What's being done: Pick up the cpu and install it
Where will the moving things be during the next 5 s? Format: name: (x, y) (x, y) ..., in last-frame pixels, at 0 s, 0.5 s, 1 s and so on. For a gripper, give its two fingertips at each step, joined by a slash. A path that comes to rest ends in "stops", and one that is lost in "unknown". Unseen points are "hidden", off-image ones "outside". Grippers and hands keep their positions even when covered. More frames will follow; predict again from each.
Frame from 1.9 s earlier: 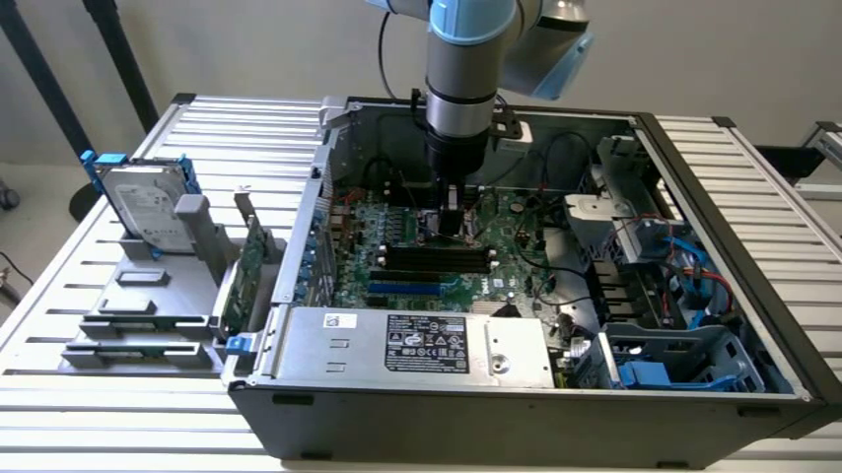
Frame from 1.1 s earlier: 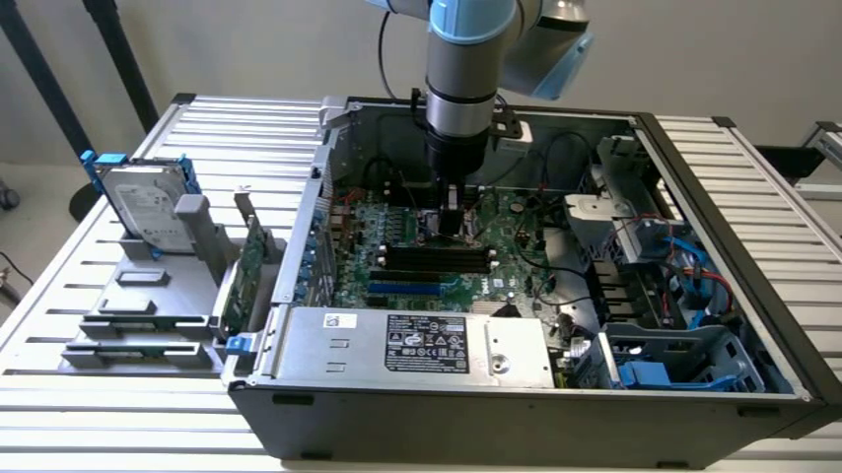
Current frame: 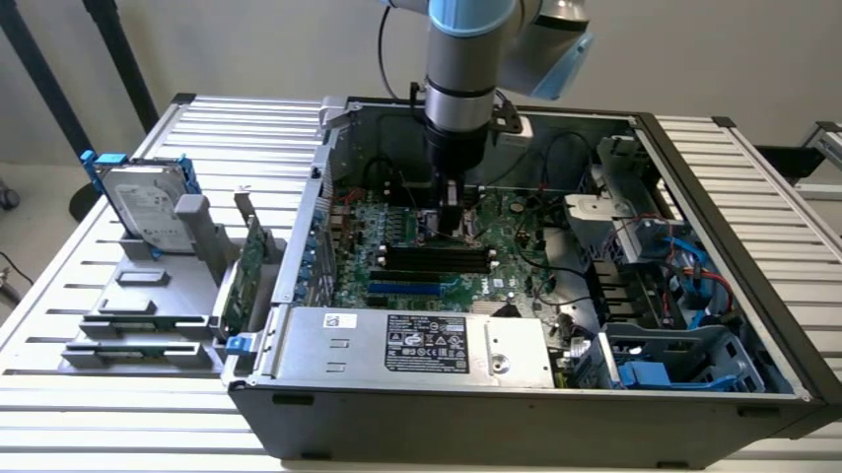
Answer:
gripper: (446, 238)/(445, 213) (439, 237)/(438, 211) (428, 233)/(428, 213) (421, 227)/(421, 215) (420, 221)/(420, 220) (420, 220)/(420, 220) (420, 220)/(420, 220) (420, 220)/(420, 220) (427, 220)/(427, 220) (441, 216)/(441, 215) (455, 207)/(455, 206)

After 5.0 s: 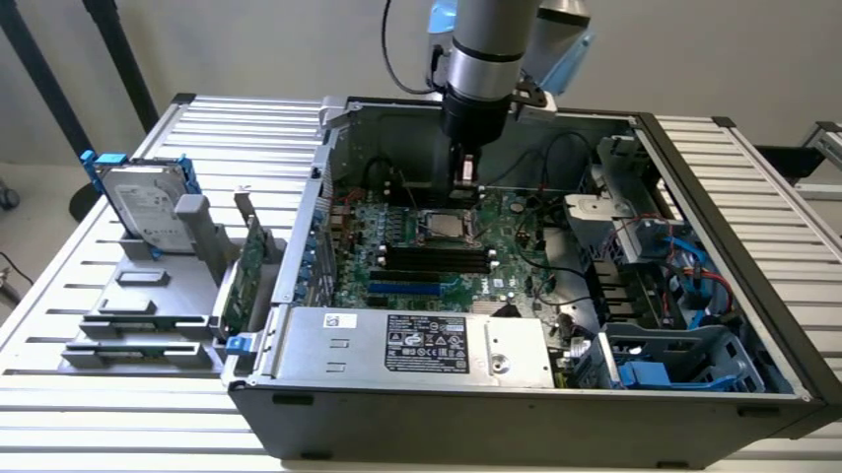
gripper: (455, 207)/(455, 206) (472, 201)/(472, 201) (489, 196)/(489, 196) (507, 191)/(507, 191) (517, 192)/(517, 191) (517, 197)/(516, 197) (515, 202)/(515, 202) (514, 206)/(514, 206) (506, 205)/(506, 205) (495, 203)/(495, 202) (484, 199)/(484, 199)

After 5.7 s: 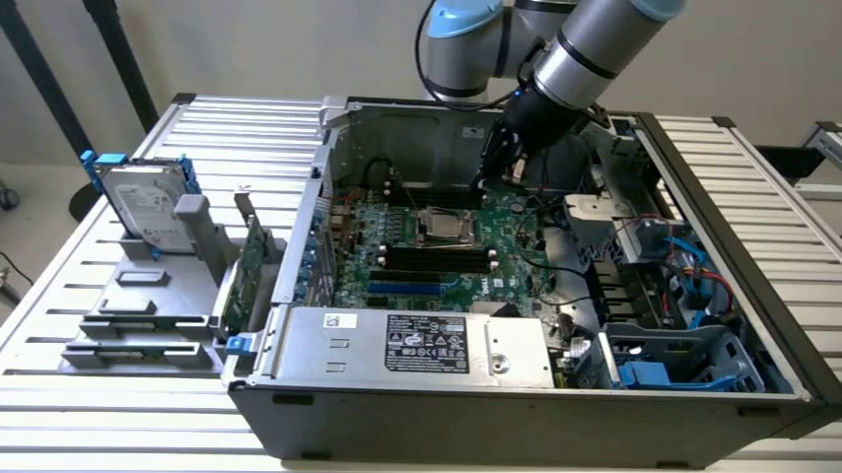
metal CPU socket lever: (475, 218) (471, 218) (465, 220) (457, 224) (454, 227) (452, 230) (450, 232) (448, 235) stops
gripper: (476, 197)/(476, 197) (470, 200)/(470, 200) (456, 205)/(456, 205) (440, 210)/(440, 210) (426, 215)/(426, 214) (423, 219)/(423, 219) stops

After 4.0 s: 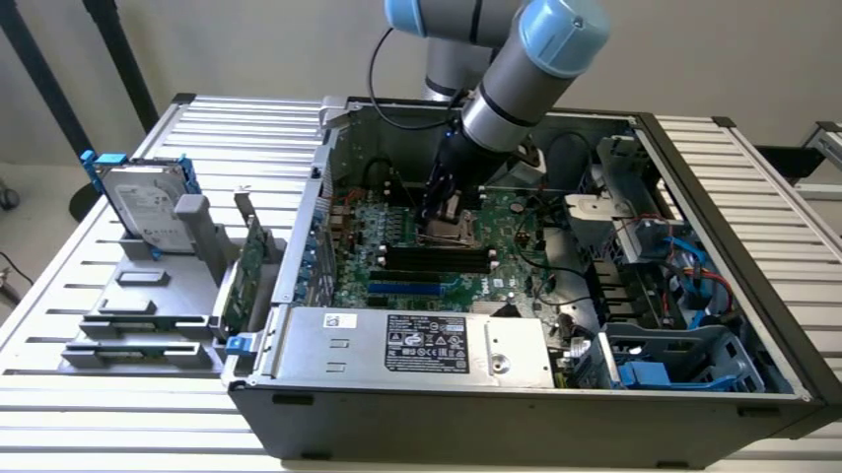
gripper: (423, 225)/(423, 224) (422, 226)/(422, 226) (422, 225)/(422, 225) (419, 221)/(419, 221) (410, 218)/(410, 218) (399, 216)/(399, 216) (391, 215)/(391, 215) stops

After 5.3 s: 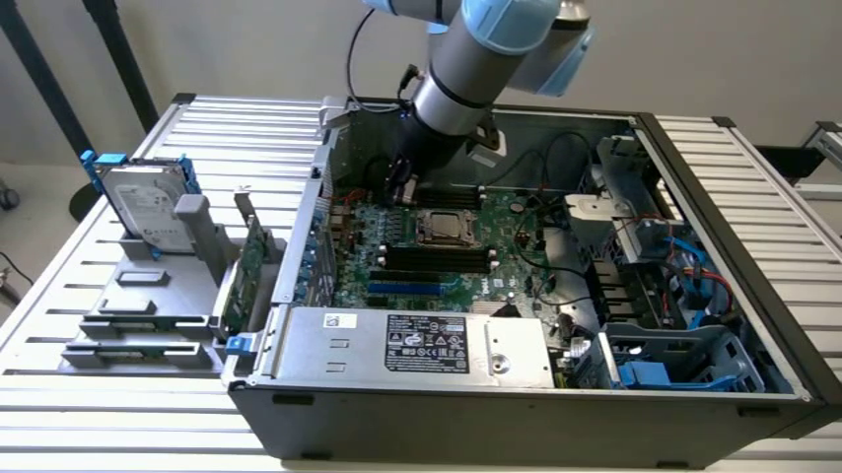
gripper: (387, 208)/(387, 207) (387, 204)/(387, 204) (389, 202)/(389, 202) (391, 200)/(391, 200) (390, 196)/(390, 196) (388, 189)/(388, 188) (387, 187)/(388, 187) (388, 186)/(388, 186) (390, 184)/(390, 184) (391, 181)/(392, 181) (393, 177)/(393, 177)

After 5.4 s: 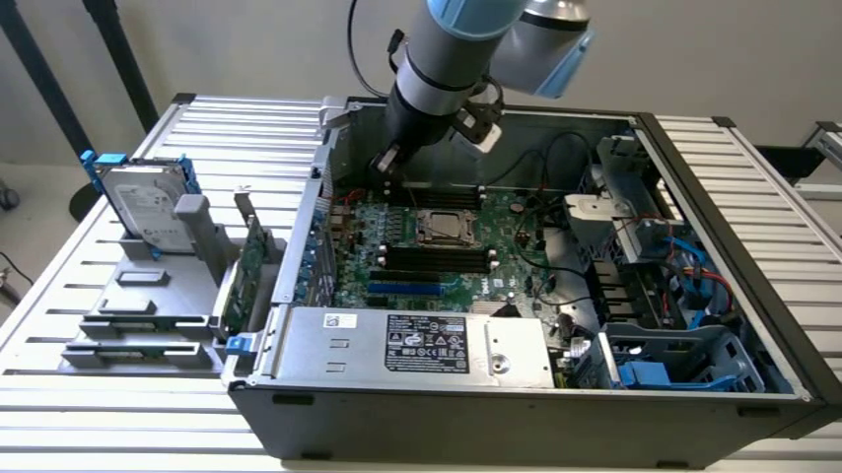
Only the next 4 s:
metal CPU socket lever: (410, 191) (411, 190) (413, 189) (416, 188) (423, 190) (435, 195) stops
gripper: (395, 175)/(395, 175) (396, 175)/(397, 174) (399, 175)/(399, 175) (405, 176)/(405, 175) (413, 176)/(413, 176) (420, 177)/(420, 177) (423, 180)/(423, 180) (423, 187)/(424, 186) (423, 192)/(423, 192)

